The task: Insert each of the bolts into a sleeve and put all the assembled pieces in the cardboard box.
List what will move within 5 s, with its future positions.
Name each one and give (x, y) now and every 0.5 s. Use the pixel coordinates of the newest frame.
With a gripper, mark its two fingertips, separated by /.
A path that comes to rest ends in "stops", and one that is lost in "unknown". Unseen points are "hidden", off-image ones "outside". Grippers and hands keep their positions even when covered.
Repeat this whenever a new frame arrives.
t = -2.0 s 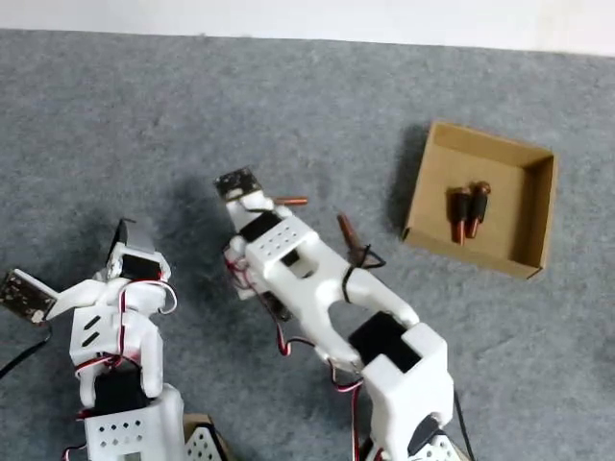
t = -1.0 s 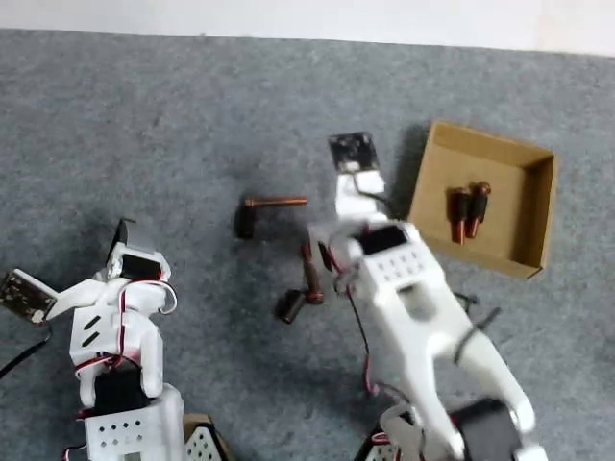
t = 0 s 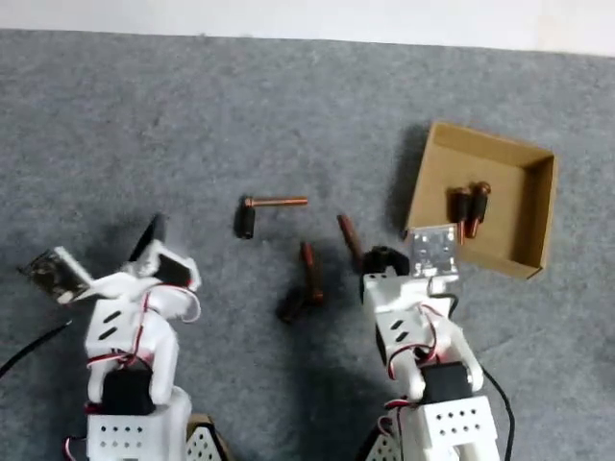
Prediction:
copper bolt: (276, 202) (276, 202) (276, 202) hidden (276, 202) (276, 202) (276, 202) (275, 210) (271, 213) (261, 195) (269, 199)
black sleeve: (381, 258) (386, 255) (386, 255) (386, 255) (386, 255) (386, 258) (385, 259) (385, 259) (382, 258) (365, 249) (323, 258)
left gripper: (157, 214)/(165, 216) (213, 185)/(222, 190) (243, 163)/(262, 163) (285, 171)/(323, 160) (271, 201)/(305, 163) (261, 212)/(283, 179) (258, 213)/(274, 186) (256, 213)/(265, 197) (257, 212)/(266, 201) (253, 196)/(263, 185) (259, 194)/(271, 181)
right gripper: (371, 253)/(390, 252) (377, 250)/(396, 249) (377, 250)/(396, 249) (377, 250)/(396, 249) (377, 250)/(396, 249) (376, 254)/(395, 252) (376, 255)/(395, 253) (376, 255)/(395, 254) (372, 253)/(391, 251) (356, 243)/(374, 237) (310, 254)/(328, 243)

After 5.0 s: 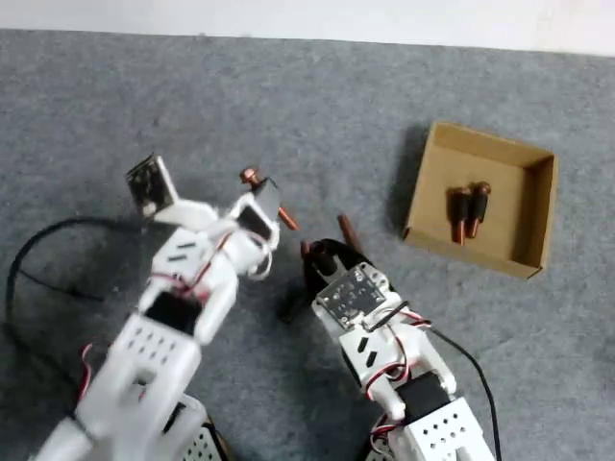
copper bolt: (269, 199) (300, 229) (299, 233) (287, 225) (299, 239) (309, 255) (330, 267) (378, 249) (439, 202) (460, 189) (482, 213)
black sleeve: (323, 258) (324, 260) (324, 260) (318, 262) (318, 264) (319, 266) (329, 264) (377, 245) (438, 199) (464, 179) hidden
left gripper: (259, 194)/(271, 181) (288, 216)/(301, 210) (287, 219)/(300, 214) (275, 212)/(289, 206) (287, 227)/(300, 221) (294, 241)/(310, 235) (289, 244)/(318, 242) (217, 215)/(239, 200) (203, 214)/(217, 210) (203, 217)/(213, 220) (203, 218)/(211, 222)
right gripper: (310, 254)/(328, 243) (311, 255)/(329, 243) (311, 255)/(329, 243) (306, 259)/(323, 245) (306, 261)/(323, 246) (307, 263)/(324, 249) (317, 260)/(336, 247) (366, 238)/(388, 232) (427, 193)/(449, 190) (451, 182)/(478, 181) (440, 181)/(475, 181)

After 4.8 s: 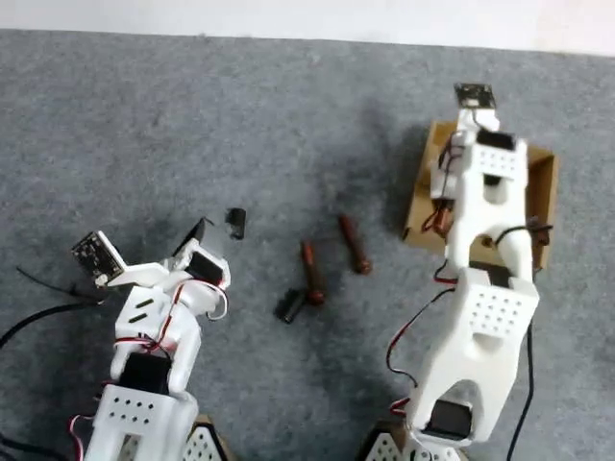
copper bolt: (454, 200) (524, 233) stops
copper bolt: (311, 273) (311, 273) (311, 273) (311, 273) (311, 273) (311, 273) hidden hidden hidden (313, 255) (315, 255)
black sleeve: (291, 305) (291, 305) (291, 305) (291, 305) (291, 305) (291, 305) (291, 305) (293, 305) (297, 303) hidden (387, 262)
left gripper: (203, 218)/(211, 222) (203, 218)/(211, 222) (174, 217)/(184, 220) (108, 229)/(118, 230) (82, 233)/(92, 233) (82, 233)/(92, 233) (82, 233)/(92, 233) (82, 233)/(92, 233) (82, 233)/(92, 233) (82, 233)/(92, 233) (180, 224)/(188, 228)
right gripper: (447, 192)/(480, 192) (430, 163)/(467, 163) (322, 173)/(356, 163) (275, 252)/(306, 239) (264, 291)/(295, 278) (274, 306)/(303, 290) (277, 313)/(304, 295) (283, 312)/(304, 298) (288, 308)/(306, 299) (339, 274)/(357, 269) (377, 262)/(397, 263)

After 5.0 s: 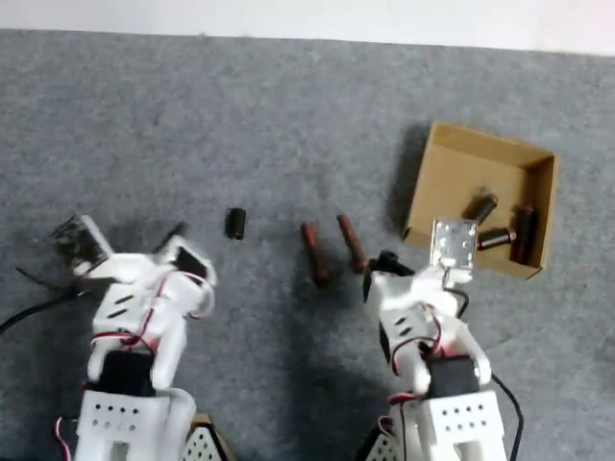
copper bolt: (315, 255) (315, 255) (315, 255) (315, 255) (278, 262) (215, 274) (175, 282) (154, 288) (153, 290) (154, 288) (152, 280)
black sleeve: (387, 262) (389, 268) (391, 270) (391, 270) (391, 271) (390, 273) (388, 275) (387, 278) stops
left gripper: (180, 224)/(188, 228) (268, 251)/(291, 248) (301, 261)/(329, 254) (304, 259)/(324, 253) (271, 266)/(280, 259) (210, 281)/(210, 268) (172, 292)/(166, 275) (146, 299)/(143, 277) (118, 303)/(142, 274) (131, 323)/(149, 283) (134, 303)/(146, 274)
right gripper: (377, 262)/(397, 263) (379, 268)/(399, 269) (380, 269)/(400, 271) (381, 269)/(401, 271) (380, 270)/(400, 272) (379, 272)/(399, 274) (378, 275)/(398, 276) (377, 278)/(397, 278) stops

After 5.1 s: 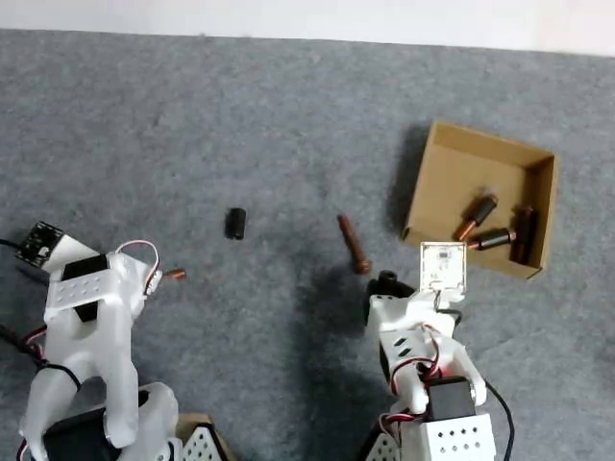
copper bolt: (152, 278) (154, 284) (150, 287) (148, 289) (152, 288) (154, 287) (154, 286) (152, 289) (167, 277) (209, 236) (241, 212)
black sleeve: (386, 282) (386, 282) (386, 282) (386, 282) (386, 282) (386, 282) (386, 282) (386, 282) (375, 276) (347, 260) (315, 274)
left gripper: (134, 297)/(145, 271) (146, 303)/(160, 276) (139, 303)/(154, 276) (137, 303)/(150, 276) (140, 303)/(151, 276) (140, 303)/(148, 276) (137, 302)/(143, 278) (137, 299)/(144, 281) (155, 278)/(163, 265) (198, 230)/(210, 220) (230, 207)/(244, 197)
right gripper: (376, 282)/(396, 282) (376, 282)/(396, 282) (376, 282)/(396, 282) (376, 282)/(396, 282) (376, 282)/(396, 282) (376, 282)/(396, 282) (376, 282)/(396, 282) (376, 282)/(396, 282) (364, 276)/(385, 274) (336, 261)/(356, 255) (303, 271)/(319, 260)

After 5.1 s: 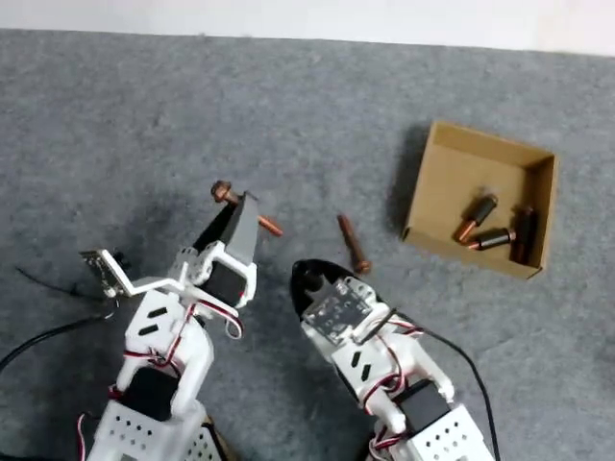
copper bolt: (247, 208) (272, 235) (274, 237) (290, 252) (306, 272) (322, 282) (336, 274) (415, 232) (444, 208) (470, 190) hidden
black sleeve: (308, 279) (307, 278) (307, 278) (314, 276) (312, 278) (319, 278) (334, 269) (415, 229) (443, 204) (469, 186) hidden
left gripper: (235, 204)/(250, 194) (261, 228)/(275, 220) (263, 230)/(277, 223) (275, 244)/(290, 235) (291, 264)/(305, 257) (289, 270)/(332, 265) (232, 223)/(277, 204) (222, 216)/(234, 216) (219, 217)/(229, 221) (214, 216)/(224, 220) (202, 215)/(212, 218)
right gripper: (296, 274)/(311, 262) (294, 276)/(311, 263) (294, 276)/(311, 263) (303, 274)/(319, 261) (301, 276)/(317, 262) (307, 274)/(324, 259) (321, 263)/(341, 250) (404, 221)/(427, 219) (431, 200)/(455, 197) (455, 186)/(479, 187) (442, 195)/(475, 195)

